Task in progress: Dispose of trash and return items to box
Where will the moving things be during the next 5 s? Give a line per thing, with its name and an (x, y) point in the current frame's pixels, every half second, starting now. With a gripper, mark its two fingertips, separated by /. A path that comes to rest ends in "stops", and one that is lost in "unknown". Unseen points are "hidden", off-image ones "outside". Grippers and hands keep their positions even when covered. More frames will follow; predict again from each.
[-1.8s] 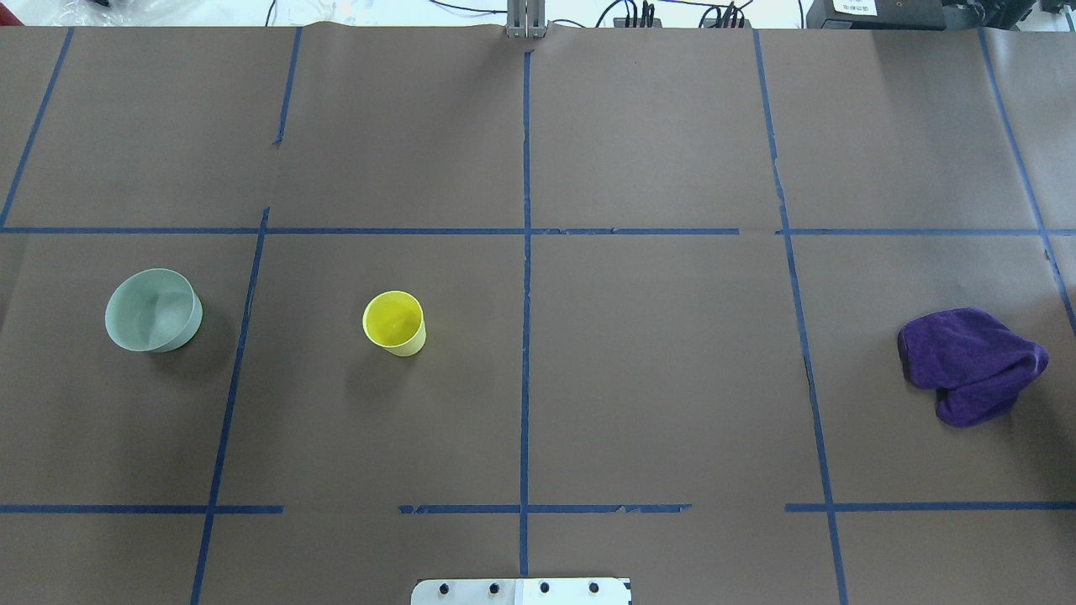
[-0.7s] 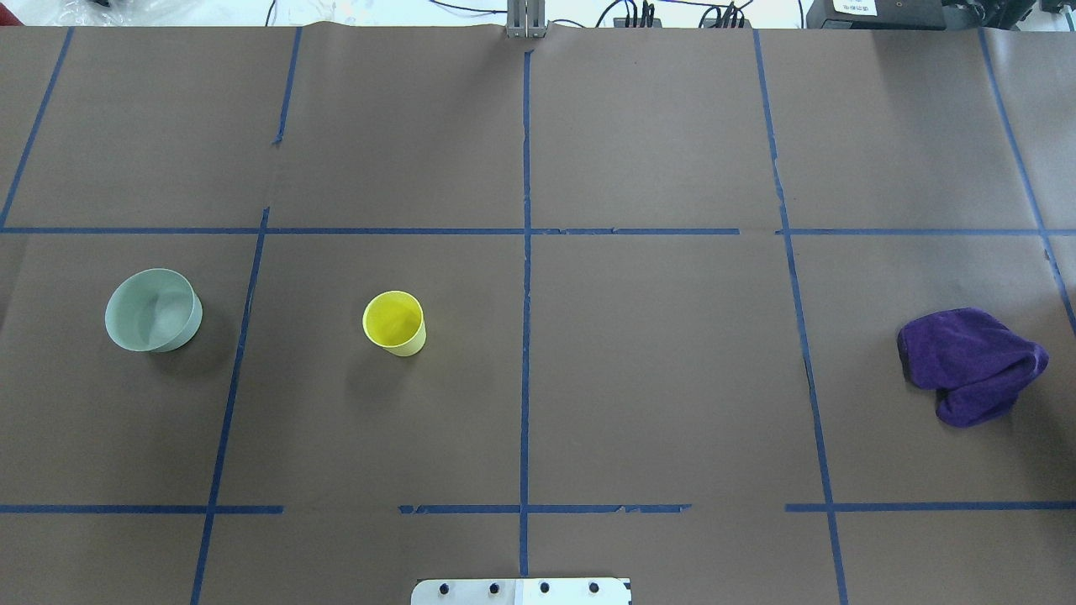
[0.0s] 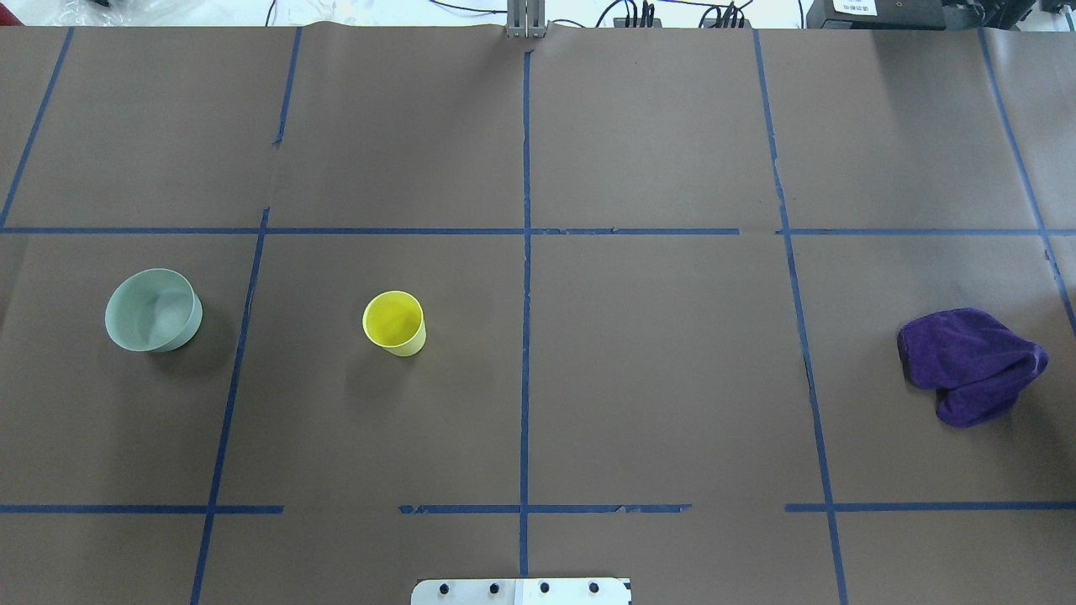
yellow cup: (395, 323) (395, 323) (395, 323) (395, 323) (395, 323) (395, 323) (395, 323) (399, 314) (369, 251) (140, 188) hidden
robot's left gripper: outside outside/(10, 200) (202, 245)/(273, 242) (301, 292)/(365, 282) (319, 322)/(383, 310) (328, 343)/(392, 333) (343, 349)/(396, 342) (375, 346)/(388, 344) (349, 260)/(351, 259) (114, 190)/(116, 190) outside

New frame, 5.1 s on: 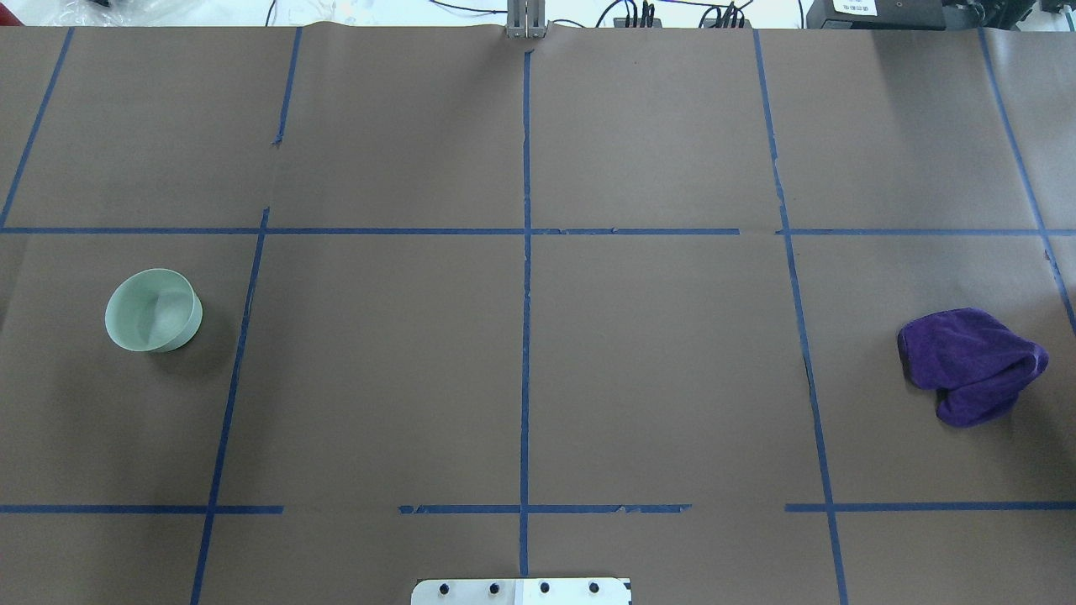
purple cloth: (970, 363) (970, 363) (970, 363) (970, 363) (970, 363) (970, 363) (971, 363) (989, 348) (1014, 326) hidden hidden
robot's left gripper: outside outside outside outside outside outside outside outside outside outside outside/(8, 218)
robot's right gripper: outside outside outside outside (1044, 262)/outside (995, 331)/(1052, 326) (995, 369)/(1050, 363) (1006, 369)/(1017, 368) outside outside outside

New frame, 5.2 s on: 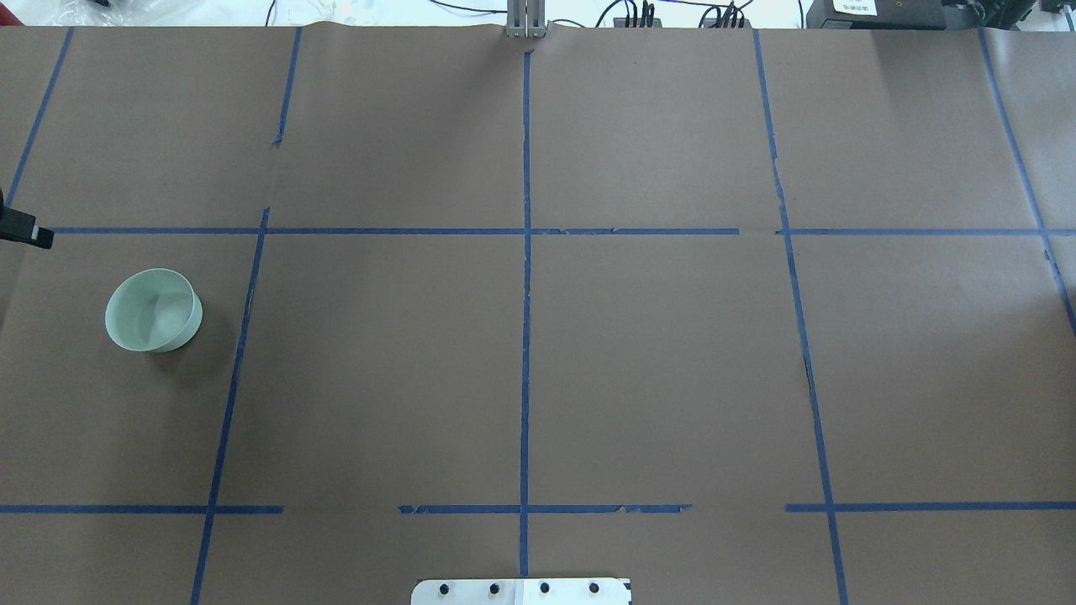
pale green bowl: (153, 311) (153, 311) (153, 311) (153, 311) (153, 311) (156, 311) (89, 288) (14, 263) hidden hidden hidden
robot's left gripper: outside/(49, 240) (53, 282)/(111, 287) (74, 310)/(130, 314) (97, 315)/(148, 320) (112, 320)/(147, 324) (121, 324)/(144, 327) (130, 320)/(132, 320) (10, 268)/(11, 269) outside outside outside

